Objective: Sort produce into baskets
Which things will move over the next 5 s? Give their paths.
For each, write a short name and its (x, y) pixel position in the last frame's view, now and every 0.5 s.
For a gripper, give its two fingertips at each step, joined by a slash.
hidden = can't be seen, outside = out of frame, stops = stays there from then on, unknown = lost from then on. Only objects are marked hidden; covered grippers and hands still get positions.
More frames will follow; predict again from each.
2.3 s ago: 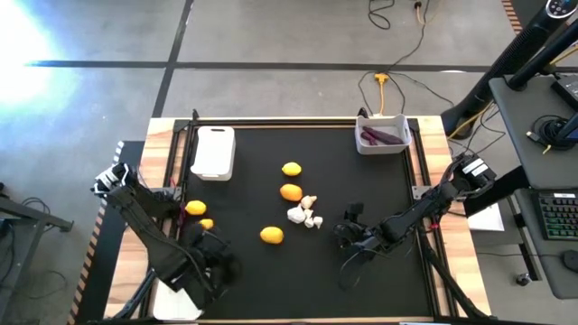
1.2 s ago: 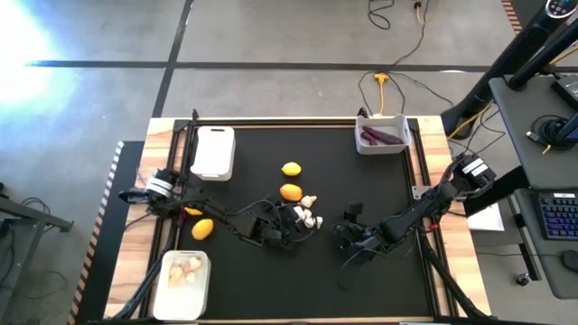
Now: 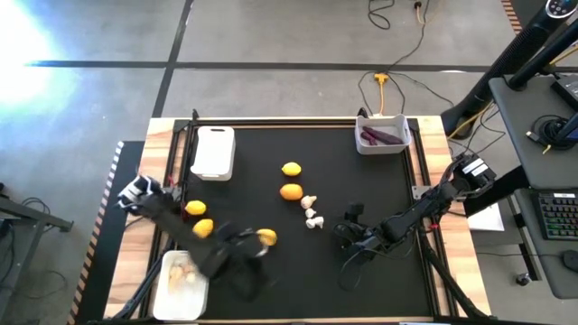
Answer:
large white garlic bulb: (259, 250) hidden hidden hidden (194, 280) (194, 280) (194, 280) (194, 280) (194, 280) (194, 280) hidden
cream garlic bulb: (308, 201) (308, 201) (308, 201) (308, 201) (308, 201) (308, 201) hidden hidden hidden hidden (212, 271)
left gripper: (256, 244)/(262, 257) (221, 268)/(217, 278) (194, 285)/(183, 294) (208, 269)/(201, 287) (265, 238)/(268, 257) (305, 207)/(305, 225) (311, 197)/(309, 214) (310, 196)/(308, 210) (309, 197)/(307, 209) (305, 211)/(303, 223) (227, 256)/(230, 267)

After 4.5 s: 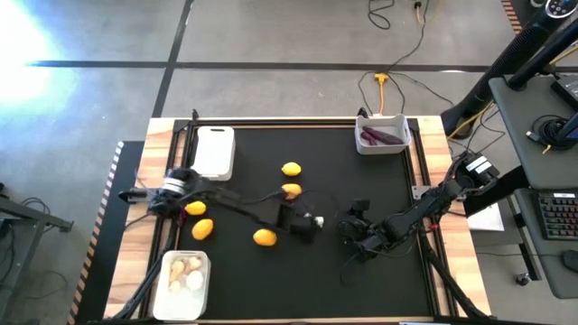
cream garlic bulb: hidden (212, 271) hidden hidden hidden (182, 285) stops
left gripper: (305, 211)/(303, 223) (227, 256)/(230, 267) (192, 279)/(185, 286) (190, 280)/(179, 290) (211, 258)/(208, 271) (241, 236)/(246, 251) (288, 230)/(287, 244) (306, 224)/(304, 238) (315, 220)/(312, 233) (311, 224)/(309, 232) (301, 233)/(298, 241)

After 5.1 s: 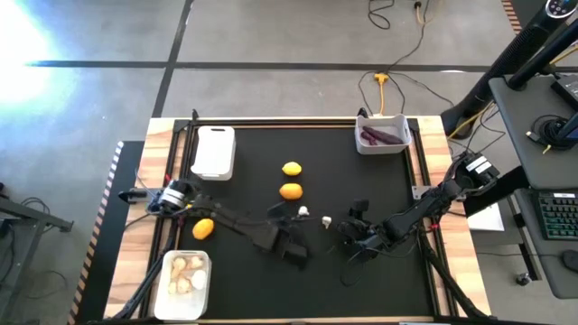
small white garlic bulb: (326, 221) (326, 221) (326, 221) (326, 221) (326, 221) (326, 221) (326, 221) hidden (321, 251) hidden hidden
left gripper: (299, 235)/(296, 243) (226, 270)/(221, 277) (197, 274)/(191, 280) (204, 261)/(203, 274) (248, 239)/(251, 253) (306, 223)/(307, 238) (325, 215)/(323, 230) (326, 217)/(324, 229) (323, 237)/(321, 246) (240, 268)/(236, 276) (195, 279)/(189, 286)

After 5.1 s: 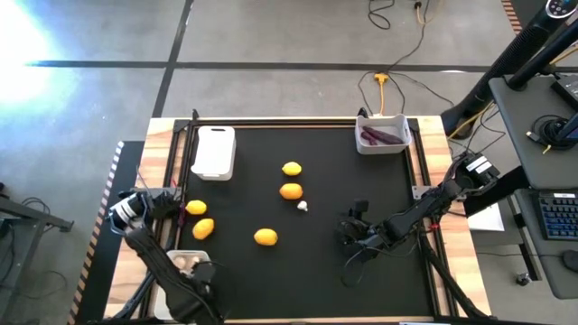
left gripper: (189, 281)/(182, 287) (215, 266)/(211, 278) (239, 250)/(238, 265) (262, 231)/(263, 244) (285, 213)/(289, 224) (292, 208)/(296, 219) (273, 225)/(275, 235) (255, 242)/(255, 251) (209, 269)/(205, 277) (191, 281)/(185, 287) (208, 270)/(205, 285)

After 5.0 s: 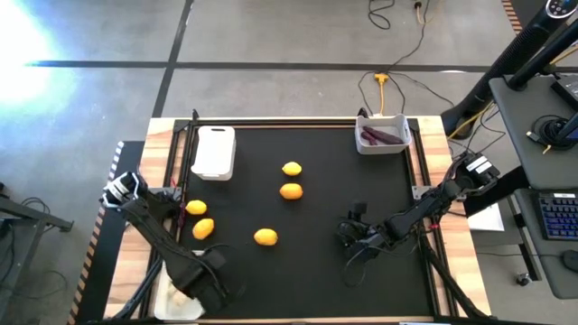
large yellow lemon: (265, 237) (265, 237) (265, 237) (265, 237) (265, 237) (265, 237) (265, 237) (272, 239) (254, 184) hidden hidden
left gripper: (208, 270)/(205, 285) (224, 258)/(221, 273) (240, 246)/(237, 261) (256, 234)/(253, 248) (263, 219)/(266, 237) (260, 222)/(260, 244) (260, 225)/(258, 247) (275, 232)/(270, 247) (251, 175)/(255, 193) (215, 139)/(219, 155) (216, 135)/(221, 155)
right gripper: (340, 227)/(343, 239) (321, 213)/(324, 226) (302, 199)/(304, 213) (283, 185)/(284, 200) (303, 210)/(308, 225) (313, 213)/(318, 228) (313, 210)/(318, 226) (312, 208)/(317, 223) (314, 206)/(319, 221) (317, 210)/(322, 226) (318, 212)/(323, 227)

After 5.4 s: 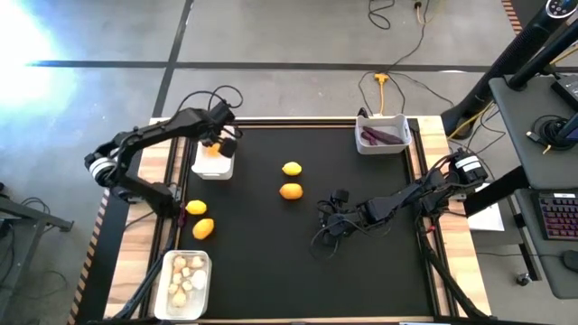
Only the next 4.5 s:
small yellow lemon: (291, 169) (291, 168) (291, 168) (290, 168) (285, 167) (270, 169) (246, 168) (231, 162) (222, 157) (213, 150)
left gripper: (217, 132)/(223, 155) (243, 142)/(247, 163) (269, 152)/(271, 170) (289, 160)/(289, 176) (283, 160)/(284, 175) (267, 162)/(270, 176) (243, 161)/(248, 175) (227, 155)/(233, 168) (218, 151)/(225, 163) (208, 144)/(219, 155)

